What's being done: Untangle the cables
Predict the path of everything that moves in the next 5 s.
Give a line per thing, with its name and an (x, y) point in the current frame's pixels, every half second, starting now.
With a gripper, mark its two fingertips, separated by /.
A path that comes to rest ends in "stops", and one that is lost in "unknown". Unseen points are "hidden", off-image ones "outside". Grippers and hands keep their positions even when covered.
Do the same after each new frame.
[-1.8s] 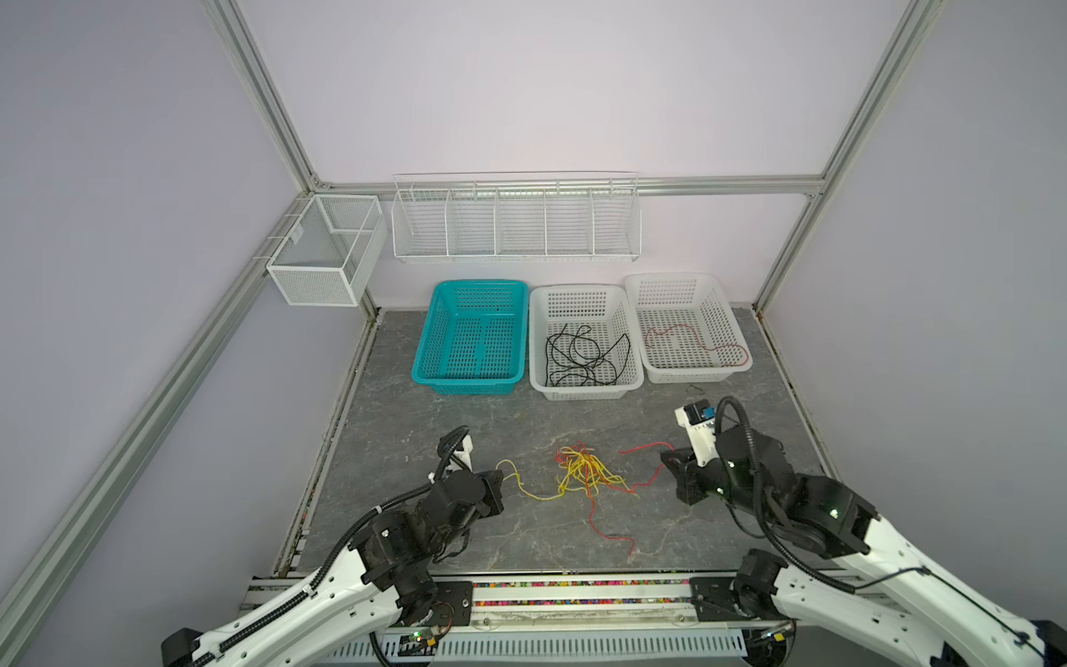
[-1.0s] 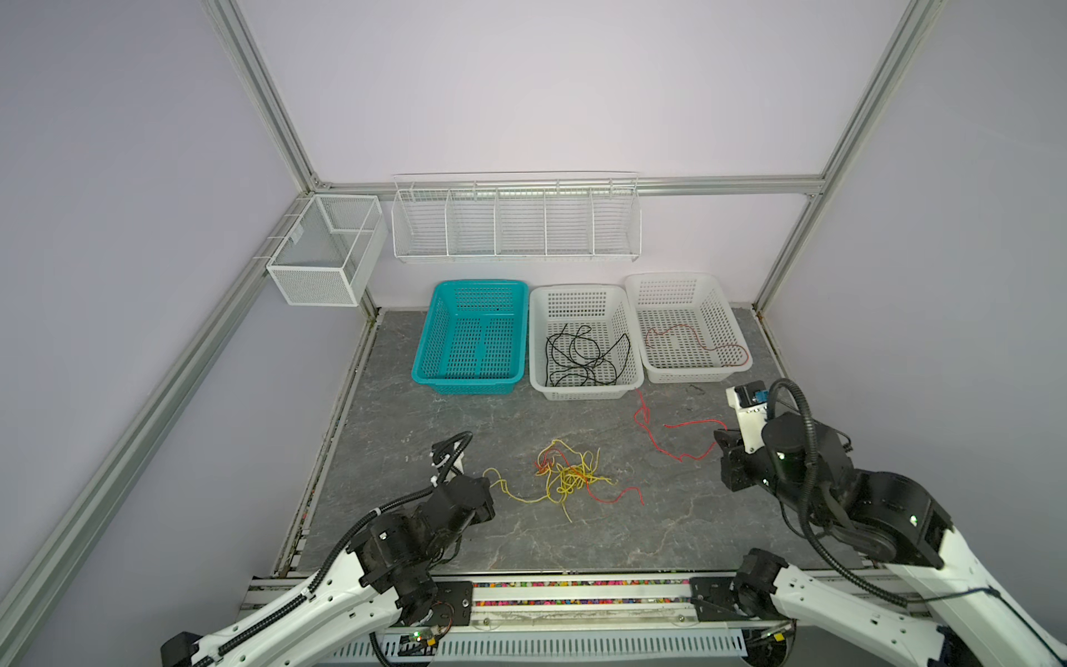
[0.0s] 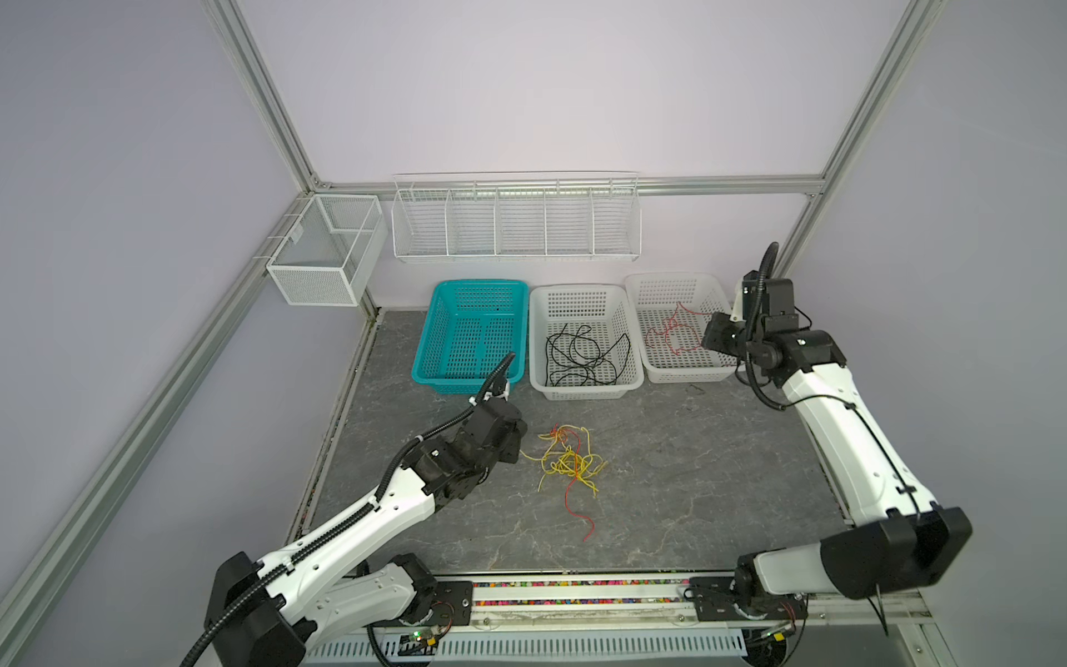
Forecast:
red cable: (572, 480) (570, 480) (567, 479) (572, 484) (576, 489) (578, 490) (583, 489) (596, 484) (628, 466) (660, 456) (659, 461)
yellow cable: (572, 457) (570, 457) (567, 455) (570, 464) (567, 467) (567, 467) (569, 468) (575, 464) (596, 459) (620, 460) (616, 464)
robot's left gripper: (503, 424)/(505, 425) (502, 427)/(504, 428) (497, 424)/(499, 425) (496, 441)/(499, 441) (500, 449)/(503, 450) stops
robot's right gripper: (713, 330)/(714, 331) (698, 325)/(700, 326) (690, 325)/(707, 331) (662, 335)/(683, 340) (583, 477)/(600, 469) (568, 509)/(585, 498) (572, 508)/(582, 503) (581, 493)/(582, 493) (624, 462)/(625, 462) (680, 455)/(681, 455) (680, 464)/(681, 465)

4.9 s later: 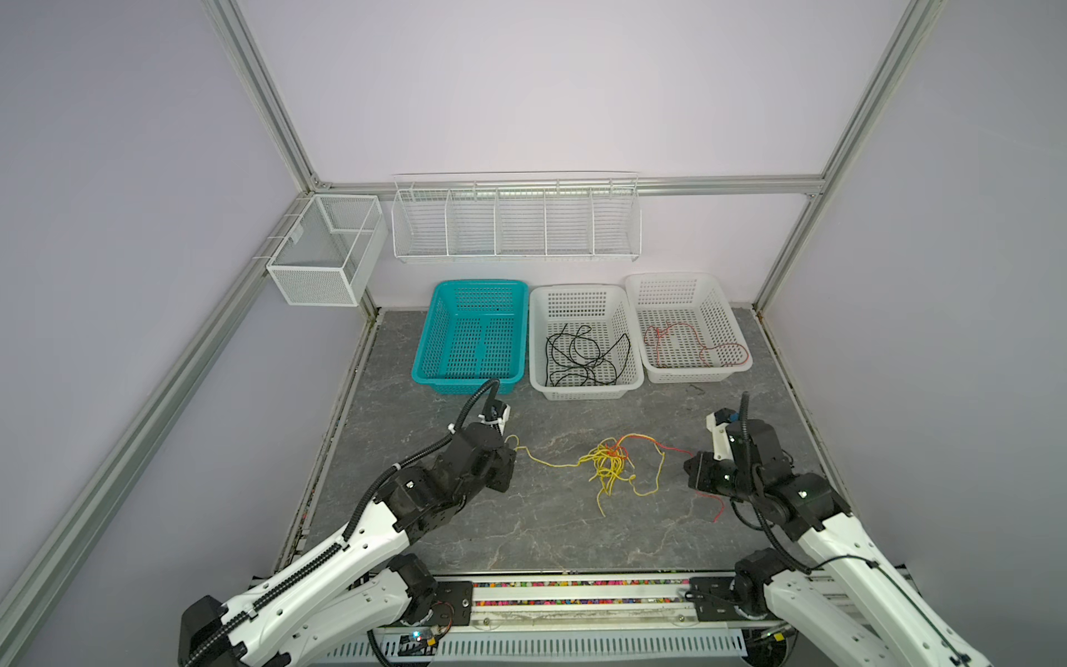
red cable: (667, 460) (628, 462) (600, 461) (585, 454) (597, 460) (606, 476) (612, 480) (613, 480) (614, 480) (608, 459) (604, 446)
yellow cable: (575, 460) (566, 468) (557, 470) (550, 464) (560, 474) (562, 476) (562, 477) (562, 477) (562, 477) (562, 469) (562, 460)
yellow cable: (620, 464) (600, 464) (584, 460) (572, 451) (587, 467) (589, 471) (589, 474) (591, 476) (592, 477) (592, 456) (589, 444)
robot's left gripper: (503, 447)/(505, 448) (504, 452)/(507, 453) (507, 455)/(509, 456) (508, 457)/(510, 458) (513, 459)/(515, 460) stops
robot's right gripper: (686, 465)/(687, 465) (635, 470)/(637, 470) (598, 466)/(599, 466) (588, 453)/(589, 452) (594, 441)/(611, 440) (607, 459)/(633, 451) (603, 475)/(628, 464) (593, 459)/(618, 451) (591, 454)/(610, 446) (594, 430)/(595, 430) (589, 405)/(590, 405)

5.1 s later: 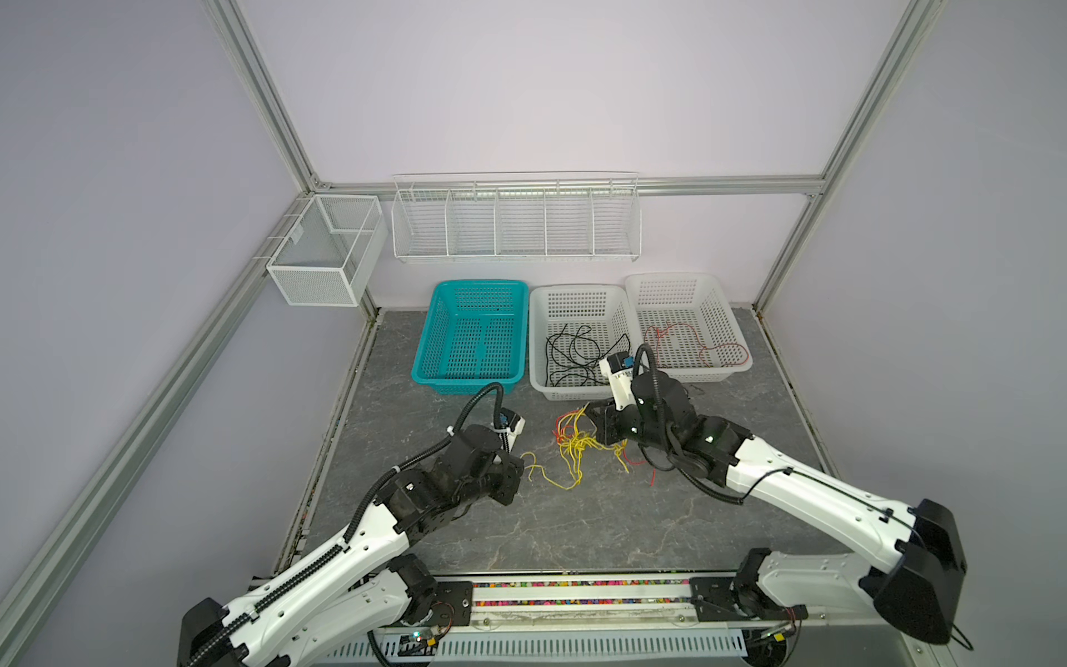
red cable: (603, 444) (600, 452) (580, 425) (568, 446) (551, 441) (527, 440) (529, 447) (536, 449) (537, 449) (533, 450) (527, 443)
yellow cable: (562, 459) (557, 462) (532, 452) (518, 448) (515, 451) (501, 463) (503, 474) (508, 477) (509, 478) (509, 479) (519, 482)
yellow cable: (589, 442) (585, 447) (585, 440) (589, 437) (590, 448) (541, 461) (525, 473) (527, 478) (527, 480) (531, 481) (540, 470)
robot's left gripper: (520, 462)/(521, 464) (520, 463)/(522, 464) (491, 453)/(493, 455) (457, 455)/(459, 456) (459, 451)/(461, 452) (467, 450)/(469, 450) (487, 460)/(489, 460) (489, 458)/(491, 459) (486, 460)/(488, 460) (472, 465)/(474, 465) (483, 471)/(485, 471)
robot's right gripper: (583, 409)/(585, 409) (590, 411)/(592, 411) (616, 433)/(617, 433) (622, 435)/(623, 436) (633, 429)/(645, 430) (629, 427)/(655, 427) (571, 463)/(588, 455) (543, 492)/(557, 480) (531, 491)/(540, 484) (541, 482)/(542, 481) (560, 466)/(561, 466)

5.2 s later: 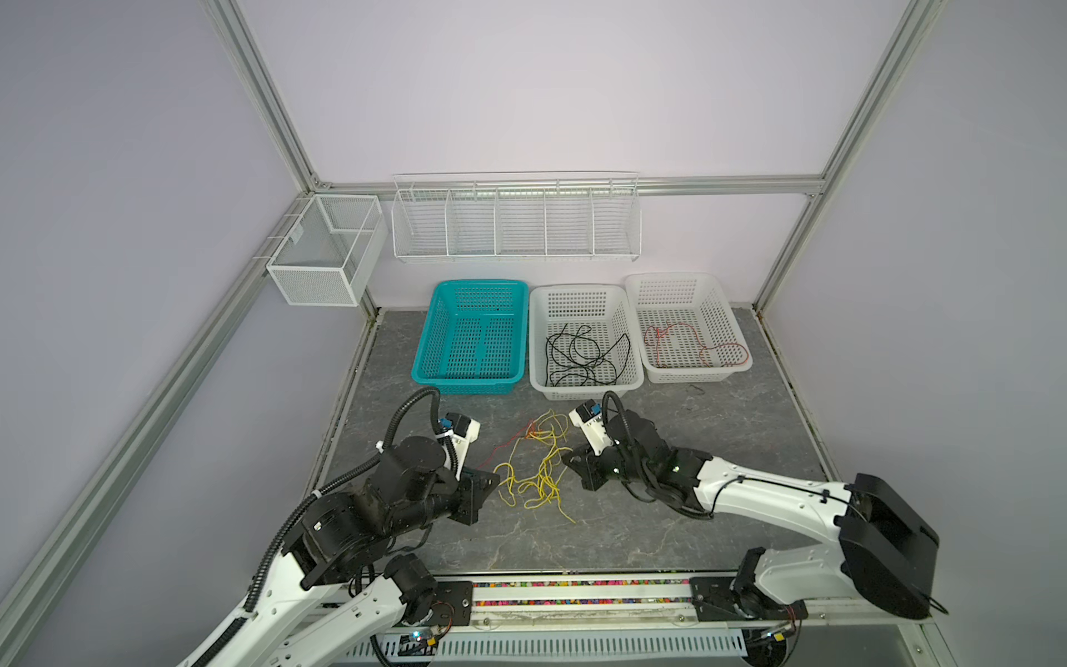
red cable: (525, 439) (522, 438) (529, 443) (536, 451) (547, 469) (565, 474) stops
yellow cable: (525, 484) (527, 483) (530, 486) (533, 491) (533, 489) (544, 479) stops
yellow cable: (545, 462) (542, 462) (546, 461) (553, 457) (555, 457) (570, 458) (561, 451) stops
robot's left gripper: (496, 480)/(499, 480) (509, 481)/(511, 482) (503, 491)/(505, 492) (501, 516)/(503, 517) (505, 500)/(506, 501) (515, 472)/(517, 473) stops
robot's right gripper: (563, 460)/(564, 459) (551, 464)/(552, 464) (564, 452)/(565, 452) (574, 447)/(575, 447) (568, 453)/(570, 452) (575, 449)/(593, 439) (596, 456)/(621, 444) (589, 467)/(606, 446) (572, 471)/(582, 454) (566, 478)/(574, 461) (568, 469)/(580, 444)

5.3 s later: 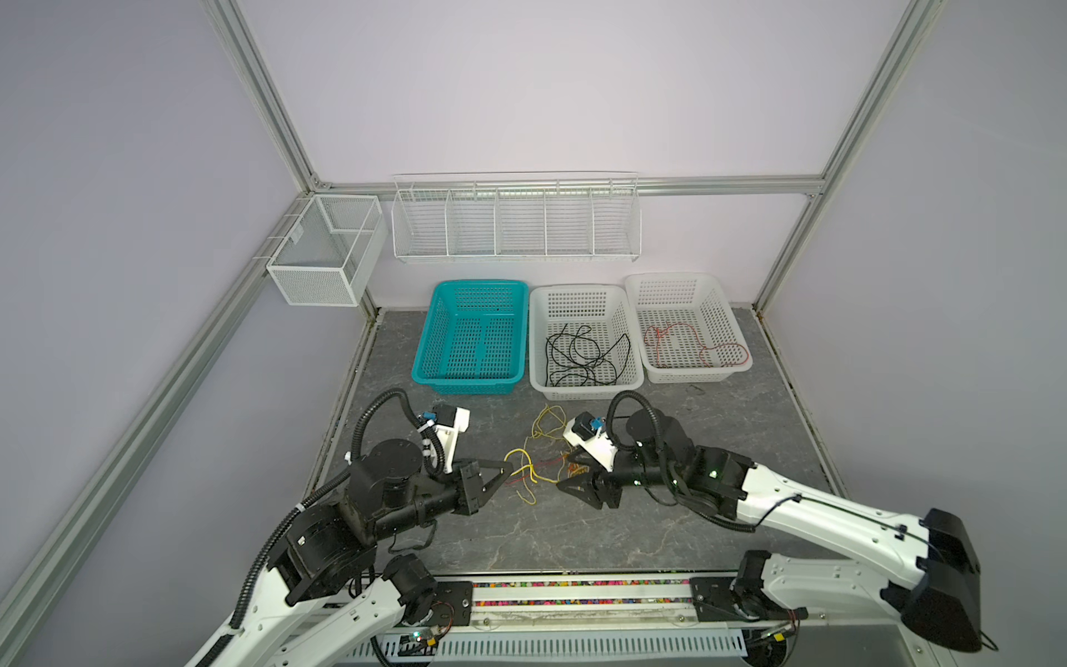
yellow cable: (540, 470) (544, 461) (561, 434) (573, 419) (582, 405) (585, 392) (590, 387) (595, 376) (590, 373) (581, 370) (579, 368)
yellow cable: (560, 450) (560, 456) (561, 467) (565, 467) (568, 465) stops
robot's left gripper: (510, 467)/(512, 467) (509, 464)/(510, 464) (501, 469)/(519, 468) (528, 482)/(544, 480) (544, 484)/(558, 485) (541, 469)/(556, 481) (555, 463)/(568, 484) (563, 467)/(576, 495) (574, 455)/(587, 486) (573, 453)/(585, 481) (576, 456)/(583, 471)
robot's right gripper: (558, 486)/(567, 460) (554, 479)/(555, 478) (573, 449)/(574, 447) (575, 438)/(576, 437) (573, 430)/(573, 429) (572, 413)/(573, 413) (574, 406)/(574, 405) (579, 388)/(579, 388) (574, 382)/(575, 382) (563, 384)/(563, 383) (558, 383)/(559, 383)

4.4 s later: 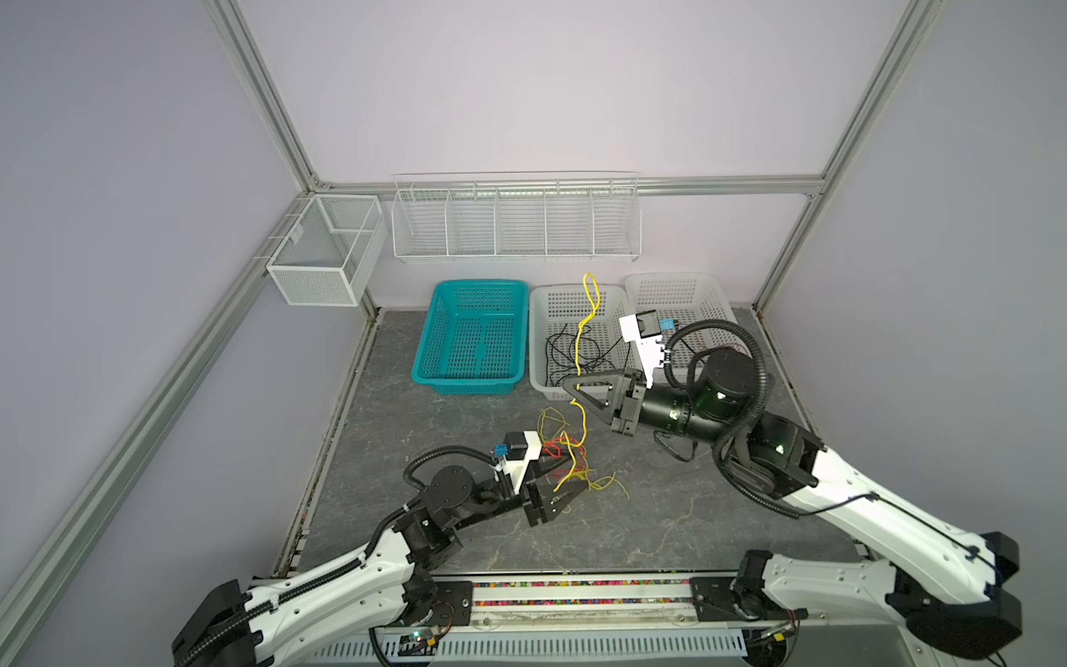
red cable: (563, 455) (559, 454) (555, 460) (552, 475) (550, 465) (543, 466) (531, 465) (528, 463) stops
yellow cable: (582, 370) (580, 368) (590, 368) (615, 371) (681, 382) (645, 389) (613, 410) (610, 412) (607, 413) (593, 419) (564, 449)
robot's left gripper: (574, 454)/(586, 484) (575, 454)/(585, 476) (578, 459)/(579, 461) (570, 467)/(571, 470) (545, 465)/(547, 466) (545, 465)/(547, 466) (520, 458)/(522, 459) (522, 447)/(524, 447) (519, 447)/(521, 447) (514, 445)/(516, 445) (511, 445)/(513, 445)
robot's right gripper: (563, 384)/(564, 383) (559, 383)/(560, 383) (556, 385)/(556, 384) (592, 380)/(593, 379) (674, 385)/(675, 385) (631, 403)/(631, 402) (605, 432)/(605, 431) (645, 441)/(646, 441) (623, 434)/(624, 433) (579, 435)/(580, 435) (554, 476)/(555, 476)

